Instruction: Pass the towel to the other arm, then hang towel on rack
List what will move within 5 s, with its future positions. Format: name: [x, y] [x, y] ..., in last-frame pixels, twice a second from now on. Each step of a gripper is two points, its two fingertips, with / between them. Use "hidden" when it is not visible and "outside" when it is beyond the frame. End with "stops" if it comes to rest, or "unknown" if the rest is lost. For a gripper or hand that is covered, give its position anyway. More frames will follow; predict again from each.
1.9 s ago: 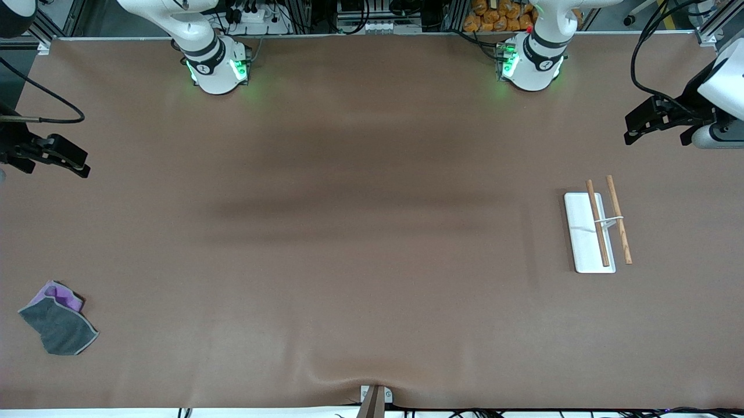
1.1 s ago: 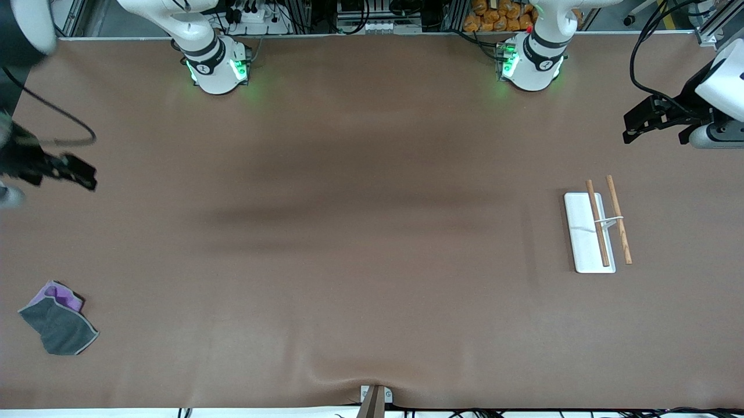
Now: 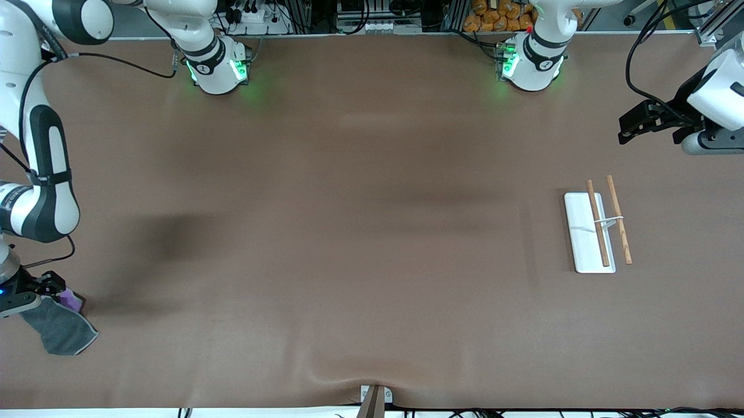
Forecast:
purple and grey towel: [59, 319] [59, 319] [59, 319] [59, 319] [61, 320] [74, 303] [135, 267] [227, 245] [311, 229] [364, 228] [400, 228]
robot's left gripper: [621, 141]/[671, 140] [603, 170]/[649, 169] [592, 195]/[634, 194] [584, 208]/[625, 207] [563, 218]/[604, 218] [508, 235]/[543, 229] [475, 241]/[502, 230] [438, 230]/[462, 217] [411, 224]/[432, 207] [397, 229]/[414, 207] [399, 234]/[415, 209]
robot's right gripper: [4, 313]/[53, 299] [7, 306]/[51, 292] [29, 312]/[65, 300] [38, 313]/[62, 305] [53, 309]/[54, 308] [55, 289]/[56, 289] [87, 257]/[88, 257] [201, 232]/[202, 232] [297, 212]/[298, 212] [361, 209]/[362, 209] [406, 202]/[406, 202]

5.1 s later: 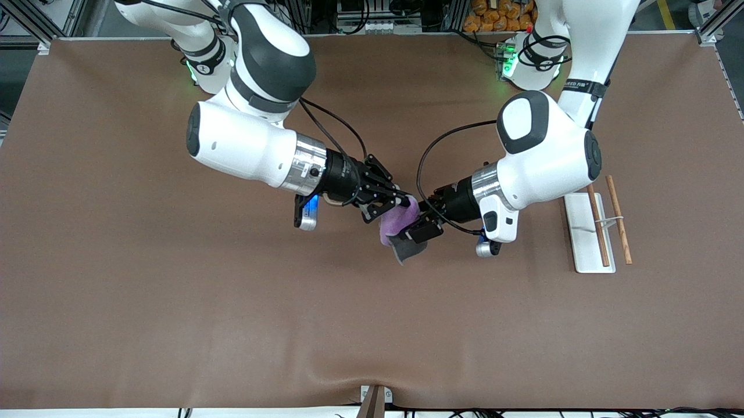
purple and grey towel: [402, 229] [406, 232] [438, 232] [509, 228] [554, 226] [576, 226] [598, 225] [609, 224] [605, 221] stops
robot's left gripper: [399, 235]/[415, 210] [400, 232]/[409, 217] [427, 232]/[428, 232] [519, 227]/[520, 226] [563, 223]/[564, 223] [587, 218]/[588, 218] [606, 220]/[606, 220] [624, 216]/[624, 216] [623, 211]/[626, 215] [636, 207]/[646, 218] [675, 188]/[692, 201]
robot's right gripper: [409, 200]/[409, 201] [408, 203]/[408, 204] [405, 204]/[405, 208] [354, 199]/[362, 231] [215, 214]/[239, 238] [87, 219]/[126, 218] [1, 190]/[53, 183] [56, 174]/[104, 170] [37, 176]/[90, 172] [47, 170]/[98, 166] [38, 169]/[91, 165]

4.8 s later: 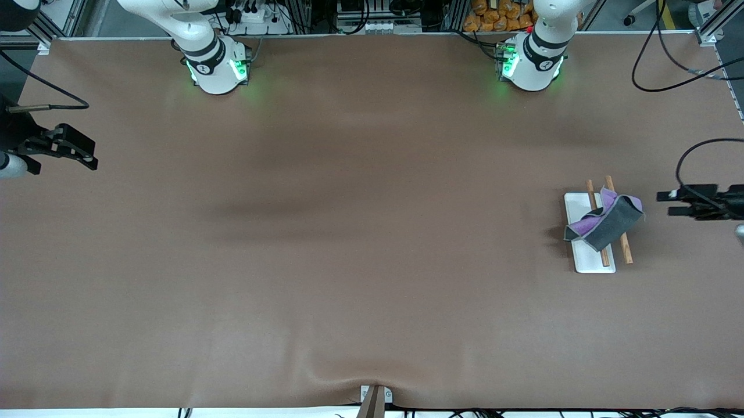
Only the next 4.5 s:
robot's left gripper: [657, 198]/[667, 211] [680, 177]/[705, 185] [661, 172]/[701, 177] [650, 177]/[695, 180] [640, 177]/[688, 180] [637, 177]/[685, 179] [647, 165]/[700, 167] [629, 155]/[682, 154] [632, 138]/[684, 134] [628, 138]/[679, 134]
robot's right gripper: [42, 169]/[94, 165] [37, 169]/[90, 165] [29, 169]/[82, 166] [23, 168]/[76, 167] [23, 168]/[76, 167] [15, 168]/[69, 167] [24, 169]/[77, 166] [24, 168]/[77, 166] [18, 167]/[71, 165] [12, 166]/[65, 165]

